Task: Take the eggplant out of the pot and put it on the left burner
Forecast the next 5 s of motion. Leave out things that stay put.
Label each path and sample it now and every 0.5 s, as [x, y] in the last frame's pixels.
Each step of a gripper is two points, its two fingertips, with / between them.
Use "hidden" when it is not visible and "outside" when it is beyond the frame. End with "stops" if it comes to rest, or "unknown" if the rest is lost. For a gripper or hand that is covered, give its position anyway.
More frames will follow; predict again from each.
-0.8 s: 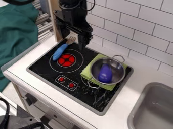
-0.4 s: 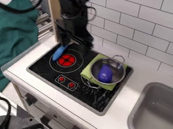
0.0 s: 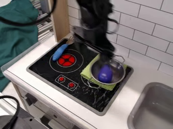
purple eggplant: [105, 74] [105, 74] [105, 74] [109, 75] [111, 77] [110, 71] [109, 55] [100, 47] [88, 51] [78, 54] [71, 56]
black robot gripper: [79, 52]/[101, 65] [96, 64]/[118, 74] [100, 69]/[121, 78] [101, 72]/[121, 81] [102, 74]/[119, 82] [103, 69]/[118, 76] [101, 53]/[116, 61] [93, 45]/[107, 53] [81, 50]/[95, 57] [71, 52]/[85, 58] [69, 40]/[87, 47]

